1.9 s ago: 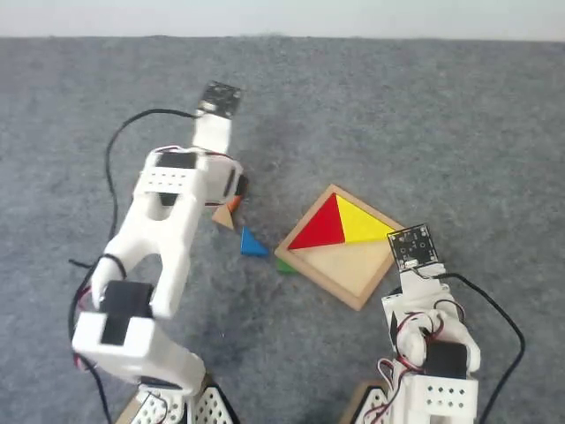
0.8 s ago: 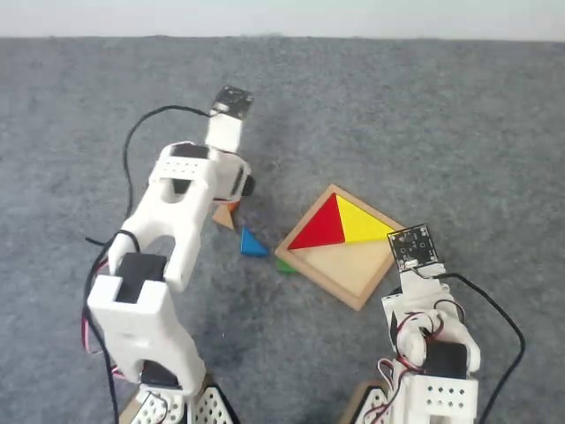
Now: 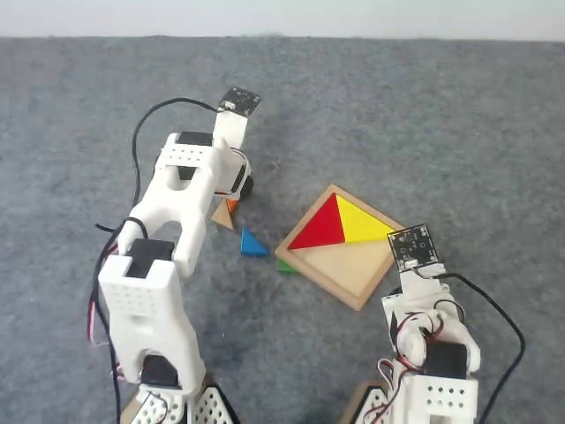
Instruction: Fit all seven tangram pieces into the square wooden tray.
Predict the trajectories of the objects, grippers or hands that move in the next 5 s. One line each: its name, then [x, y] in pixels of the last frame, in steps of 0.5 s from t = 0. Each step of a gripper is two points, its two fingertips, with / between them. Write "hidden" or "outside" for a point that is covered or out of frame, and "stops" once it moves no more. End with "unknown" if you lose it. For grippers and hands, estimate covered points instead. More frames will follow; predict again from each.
orange parallelogram: [227, 195] [230, 192] [230, 188] [230, 199] [235, 207] [231, 204] [231, 204] [238, 212] [255, 210] [261, 206] [256, 204]
small tan triangle: [223, 216] [223, 216] [223, 216] [219, 218] [219, 218] [220, 218] [220, 218] [220, 224] [228, 227] [233, 228] [233, 228]
left gripper: [215, 185]/[245, 193] [207, 179]/[236, 187] [204, 171]/[232, 175] [220, 185]/[249, 194] [223, 190]/[252, 202] [212, 191]/[239, 200] [208, 186]/[237, 192] [226, 200]/[254, 209] [244, 202]/[269, 215] [248, 199]/[271, 214] [242, 197]/[266, 213]

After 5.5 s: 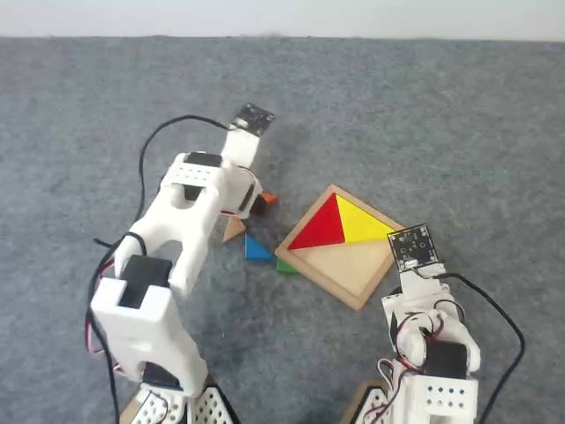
orange parallelogram: [252, 202] [249, 201] [247, 200] [244, 197] [240, 193] [245, 202] [248, 216] [251, 230] [253, 231] [256, 231] [260, 228]
left gripper: [237, 196]/[260, 212] [238, 195]/[264, 211] [239, 193]/[267, 209] [236, 191]/[262, 207] [230, 188]/[250, 201] [236, 199]/[253, 212] [239, 212]/[258, 225] [243, 225]/[262, 238] [245, 225]/[267, 245] [248, 226]/[268, 243] [252, 223]/[267, 238]

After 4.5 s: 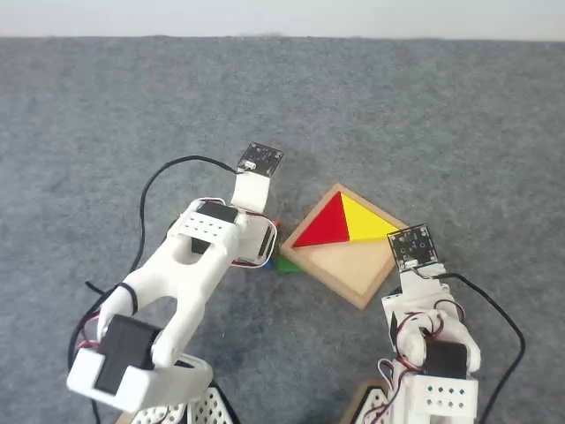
orange parallelogram: [256, 231] [260, 228] [296, 239] [332, 251] [339, 252] [346, 248] [351, 235] [356, 229] [315, 254] hidden [250, 291]
left gripper: [248, 226]/[268, 243] [252, 223]/[267, 238] [291, 232]/[301, 250] [330, 241]/[334, 262] [335, 242]/[339, 263] [338, 239]/[346, 260] [341, 231]/[355, 250] [345, 226]/[361, 244] [307, 248]/[319, 266] [255, 269]/[263, 288] [241, 278]/[246, 298]

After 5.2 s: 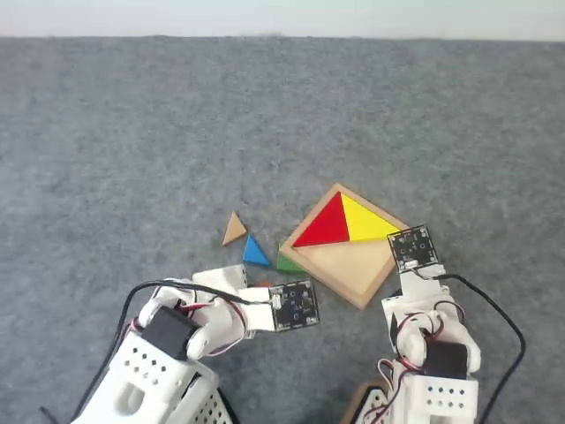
orange parallelogram: [250, 291] hidden hidden hidden [367, 247] [368, 249] [368, 249] [368, 249] [368, 249] [367, 245] [353, 235]
square wooden tray: [350, 246] [350, 246] [350, 246] [350, 246] [350, 246] [350, 246] [350, 246] [350, 246] [349, 246] [347, 240] [334, 226]
large red triangle: [327, 225] [327, 225] [327, 225] hidden [327, 225] [327, 225] [327, 225] [327, 225] [327, 226] [327, 219] [319, 204]
large yellow triangle: [365, 222] [365, 222] [365, 222] [365, 222] [365, 222] [365, 222] [365, 222] [365, 222] [365, 222] [365, 217] [355, 205]
left gripper: [244, 282]/[247, 302] [259, 274]/[266, 294] [282, 258]/[293, 277] [325, 220]/[343, 234] [358, 238]/[378, 254] [338, 210]/[363, 226] [277, 198]/[303, 216] [279, 205]/[304, 225] [287, 215]/[310, 237] [286, 225]/[304, 242] [277, 216]/[291, 227]

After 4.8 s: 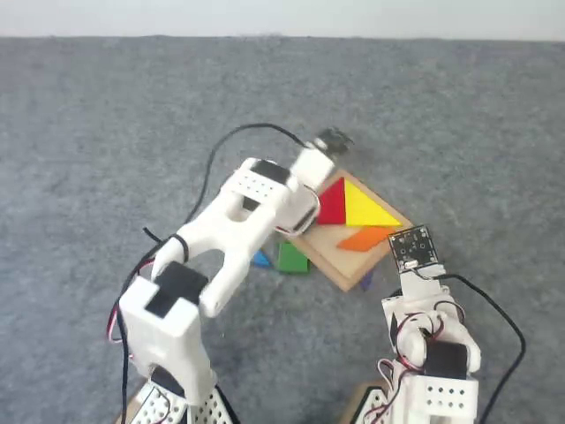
orange parallelogram: [365, 238] [334, 230] [328, 237] [325, 241] [325, 241] [330, 244] [332, 245] [332, 246] [332, 246] [340, 243] [343, 242]
square wooden tray: [344, 230] [320, 221] [315, 228] [312, 232] [312, 232] [316, 235] [317, 237] [317, 238] [317, 238] [325, 236] [328, 236]
large red triangle: [328, 208] [305, 200] [300, 208] [297, 213] [297, 213] [298, 214] [298, 217] [298, 217] [298, 217] [302, 219] [305, 220]
large yellow triangle: [365, 208] [342, 200] [336, 208] [333, 213] [333, 213] [335, 214] [336, 215] [336, 216] [336, 216] [340, 213] [343, 211]
left gripper: [288, 218]/[303, 231] [260, 214]/[275, 222] [269, 223]/[291, 241] [274, 234]/[298, 257] [282, 245]/[306, 267] [306, 250]/[328, 276] [293, 237]/[317, 260] [248, 207]/[274, 225] [218, 211]/[246, 223] [225, 226]/[252, 236] [238, 218]/[265, 229]

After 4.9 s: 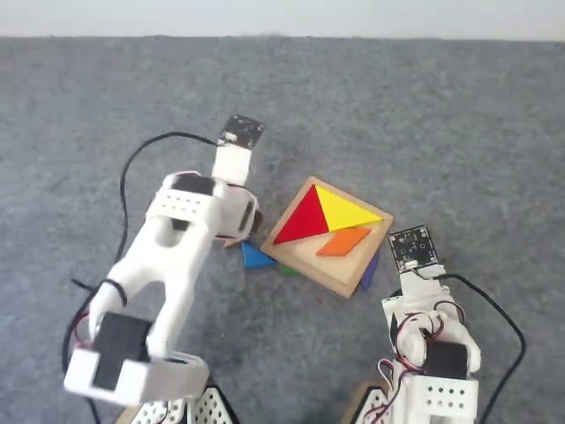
orange parallelogram: [343, 242] [343, 242] [356, 249] [365, 252] [374, 255] [380, 259] [361, 247] [342, 236] [345, 218] [348, 212] [356, 208]
square wooden tray: [328, 236] [328, 236] [334, 240] [339, 241] [347, 244] [354, 248] [335, 237] [316, 226] [320, 213] [323, 207] [328, 207]
large red triangle: [305, 220] [305, 220] [310, 224] [315, 224] hidden hidden hidden [290, 207] [300, 196] [304, 190] hidden
large yellow triangle: [343, 211] [343, 211] [348, 215] [352, 215] [362, 216] [370, 218] [351, 211] [332, 204] [332, 188] [335, 183] [340, 181]
green square: [293, 260] [293, 260] hidden hidden hidden hidden hidden [290, 260] [300, 253] [304, 251] [304, 250]
purple triangle: [364, 265] [364, 265] [369, 269] [373, 271] hidden hidden hidden [388, 275] stops
left gripper: [229, 217]/[256, 227] [276, 220]/[301, 235] [314, 233]/[337, 252] [329, 241]/[350, 260] [338, 240]/[358, 259] [344, 238]/[361, 256] [310, 232]/[328, 245] [277, 226]/[294, 233] [277, 221]/[296, 225] [280, 207]/[305, 212] [309, 207]/[332, 216]

